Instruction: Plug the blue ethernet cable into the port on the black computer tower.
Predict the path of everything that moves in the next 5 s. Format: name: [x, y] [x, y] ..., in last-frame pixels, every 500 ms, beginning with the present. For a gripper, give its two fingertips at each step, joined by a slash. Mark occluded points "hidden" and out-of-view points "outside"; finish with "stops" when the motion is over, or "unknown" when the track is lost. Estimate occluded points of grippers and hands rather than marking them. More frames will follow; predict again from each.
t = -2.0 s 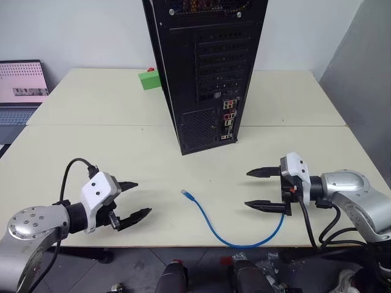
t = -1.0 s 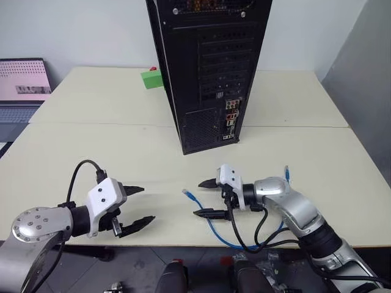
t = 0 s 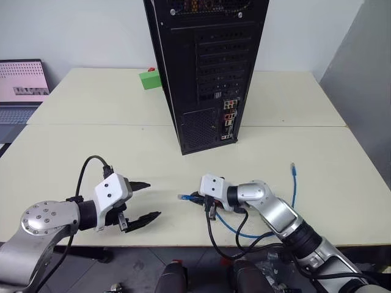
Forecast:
blue ethernet cable: [249, 210] [256, 203] [258, 201] [258, 201] [259, 201] [259, 201] [260, 201] [260, 201] [262, 200] [265, 197] [265, 197]
left gripper: [151, 185]/[161, 212] [158, 183]/[167, 210] [177, 179]/[184, 203] [184, 182]/[187, 196] [187, 183]/[188, 194] [187, 180]/[189, 195] [190, 184]/[191, 194] [193, 187]/[193, 193] [197, 184]/[196, 189] [199, 178]/[198, 184] [201, 176]/[199, 183]
right gripper: [191, 195]/[189, 199] [195, 187]/[194, 192] [196, 185]/[195, 190] [196, 185]/[195, 190] [197, 185]/[196, 190] [197, 184]/[197, 190] [202, 184]/[202, 196] [206, 183]/[207, 202] [214, 177]/[213, 200] [208, 178]/[202, 197] [205, 178]/[200, 188]

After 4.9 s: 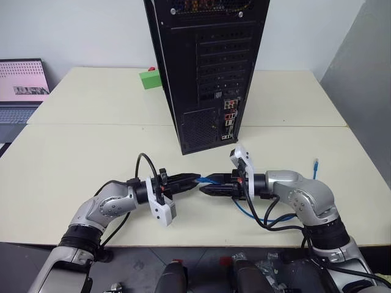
blue ethernet cable: [265, 197] [265, 197] [269, 192] [276, 178] [280, 172] [280, 170] [279, 170] [279, 170] [278, 169] [277, 168] [275, 166]
left gripper: [201, 176]/[199, 182] [201, 175]/[200, 185] [192, 164]/[199, 179] [185, 143]/[204, 154] [182, 132]/[208, 143] [184, 132]/[211, 144] stops
right gripper: [205, 178]/[199, 189] [205, 179]/[201, 186] [213, 168]/[210, 172] [226, 140]/[223, 144] [232, 126]/[229, 129] [233, 122]/[230, 125] [233, 122]/[230, 125] [232, 122]/[229, 125] [231, 121]/[228, 124] [233, 119]/[223, 122] [233, 117]/[220, 121]

